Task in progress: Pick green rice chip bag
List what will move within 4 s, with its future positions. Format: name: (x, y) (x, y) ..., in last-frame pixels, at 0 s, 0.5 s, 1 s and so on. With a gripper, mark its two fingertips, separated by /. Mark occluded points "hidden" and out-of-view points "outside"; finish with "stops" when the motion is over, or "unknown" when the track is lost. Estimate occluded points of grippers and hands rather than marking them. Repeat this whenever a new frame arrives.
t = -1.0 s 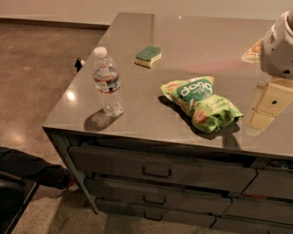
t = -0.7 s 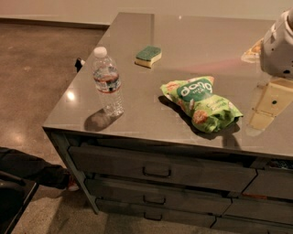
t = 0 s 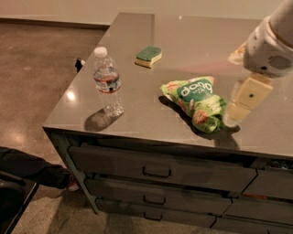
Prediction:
green rice chip bag: (202, 104) (202, 104) (202, 104) (202, 104) (202, 104) (202, 101) (201, 98) (204, 88) (213, 67)
robot gripper: (229, 124)/(229, 59) (212, 117)/(222, 62) (200, 114)/(220, 64) (196, 110)/(217, 69) (192, 112)/(213, 76) (193, 109)/(209, 80) (193, 105)/(205, 84) (197, 96)/(206, 79) (206, 74)/(215, 58)

